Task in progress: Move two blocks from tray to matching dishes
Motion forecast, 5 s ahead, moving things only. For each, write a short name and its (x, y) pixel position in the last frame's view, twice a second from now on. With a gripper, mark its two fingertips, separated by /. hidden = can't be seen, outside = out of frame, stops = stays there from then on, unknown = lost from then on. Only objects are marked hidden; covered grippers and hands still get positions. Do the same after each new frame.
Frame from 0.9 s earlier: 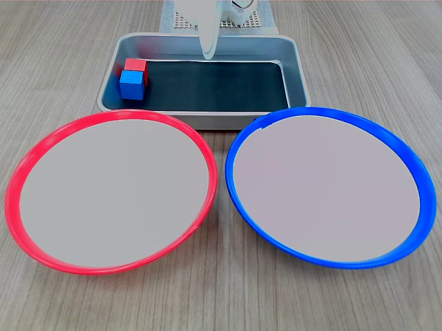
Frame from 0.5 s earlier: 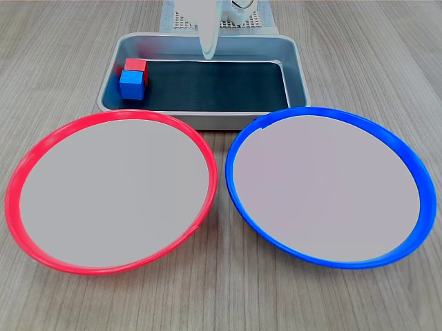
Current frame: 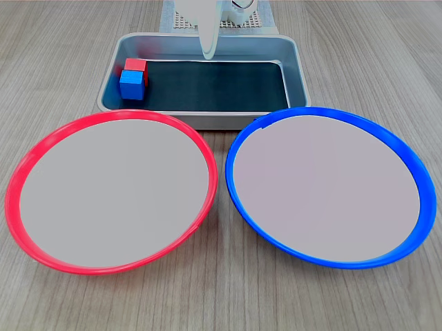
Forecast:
blue cube: (132, 85) (132, 85) (132, 85) (139, 85) (177, 84) (200, 83) (200, 83) (231, 70) (319, 174) (334, 212) (334, 212)
white robot gripper: (209, 58)/(207, 53) (200, 40)/(197, 34) (131, 49)/(129, 50) (121, 71)/(120, 74) (152, 65)/(152, 67) (166, 49)/(173, 52) (178, 71)/(208, 85) (219, 61)/(242, 78) (287, 128)/(348, 145) (174, 37)/(179, 38) (119, 49)/(132, 62)

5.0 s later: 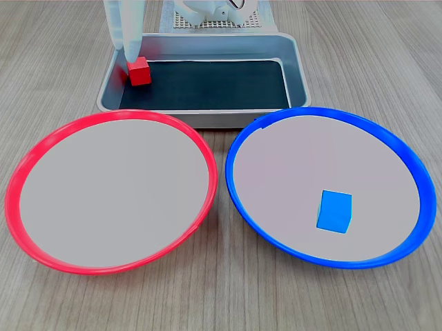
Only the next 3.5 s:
red cube: (139, 71) (145, 70) (126, 125) (108, 184) (119, 205) (127, 222) stops
white robot gripper: (119, 49)/(132, 62) (138, 58)/(149, 70) (124, 108)/(126, 119) (116, 146)/(110, 154) (169, 96)/(165, 97) (213, 57)/(211, 52) (216, 59)/(215, 54) (216, 59)/(215, 54)

